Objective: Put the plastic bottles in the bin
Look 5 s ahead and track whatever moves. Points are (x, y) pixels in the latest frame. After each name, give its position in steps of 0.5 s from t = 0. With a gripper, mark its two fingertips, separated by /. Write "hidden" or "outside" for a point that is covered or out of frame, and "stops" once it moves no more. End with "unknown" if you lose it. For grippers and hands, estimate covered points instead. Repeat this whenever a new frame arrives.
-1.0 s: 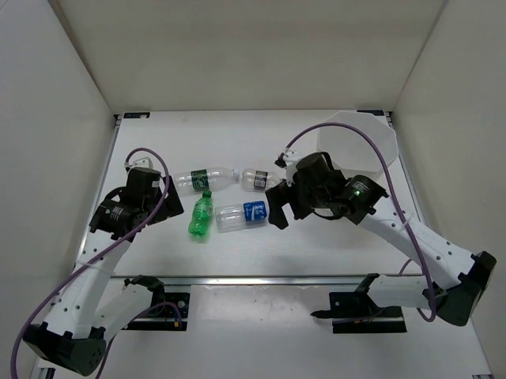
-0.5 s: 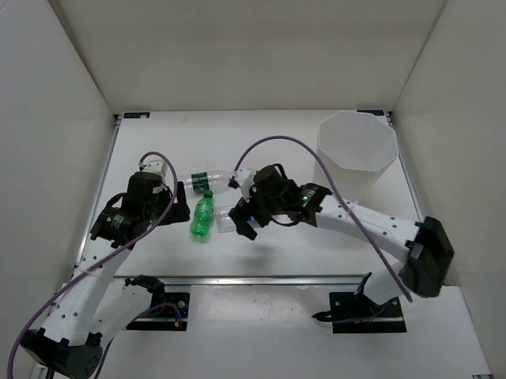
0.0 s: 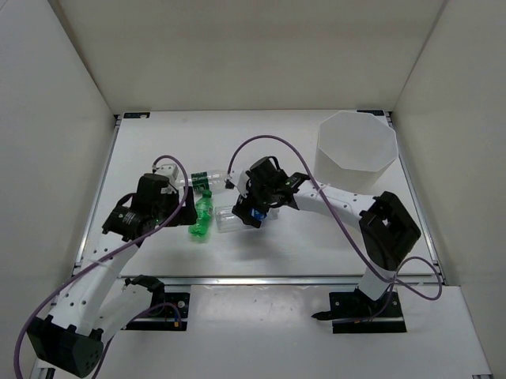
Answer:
clear bottle with blue label: (246, 215) (248, 220) (251, 206) (328, 125) (340, 163) hidden hidden hidden hidden hidden hidden
green plastic bottle: (202, 215) (202, 214) (202, 213) (202, 212) (205, 209) (223, 179) (329, 108) (360, 152) (359, 166) stops
left gripper: (195, 223)/(192, 188) (200, 220)/(197, 187) (205, 219)/(204, 190) (216, 222)/(217, 191) (216, 220)/(217, 190) (233, 193)/(231, 162) (336, 127)/(317, 102) (377, 130)/(356, 103) (365, 117)/(345, 91) (208, 144)/(198, 104) (176, 198)/(164, 159)
right gripper: (258, 227)/(233, 210) (252, 230)/(230, 214) (253, 222)/(230, 205) (324, 144)/(312, 119) (335, 148)/(331, 124) (344, 154)/(342, 127) (370, 181)/(380, 155) (382, 210)/(386, 177) (379, 170)/(378, 140) (297, 154)/(272, 135) (255, 186)/(231, 163)

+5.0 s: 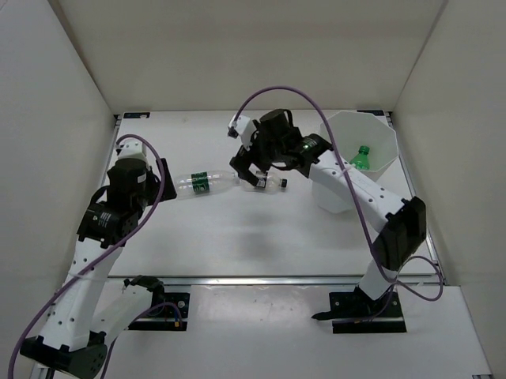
small clear bottle with black label: (263, 181) (265, 181) (267, 190) (280, 140) (321, 144) (342, 164) stops
clear bottle with green label: (206, 182) (206, 182) (206, 182) (206, 182) (206, 182) (206, 184) (207, 189) (208, 191) (244, 137) (324, 83) (358, 130)
left gripper: (176, 197)/(164, 159) (177, 211)/(166, 173) (179, 210)/(170, 172) (184, 203)/(177, 166) (192, 199)/(188, 162) (201, 194)/(205, 160) (208, 194)/(218, 165) (213, 193)/(227, 166) (248, 148)/(253, 122) (335, 91)/(318, 72) (333, 120)/(311, 100)
right gripper: (255, 186)/(231, 163) (259, 189)/(240, 167) (259, 198)/(242, 177) (280, 161)/(262, 139) (317, 143)/(305, 121) (339, 142)/(330, 121) (340, 155)/(328, 133) (349, 160)/(339, 137) (397, 169)/(410, 131) (396, 190)/(410, 155) (396, 192)/(410, 156)

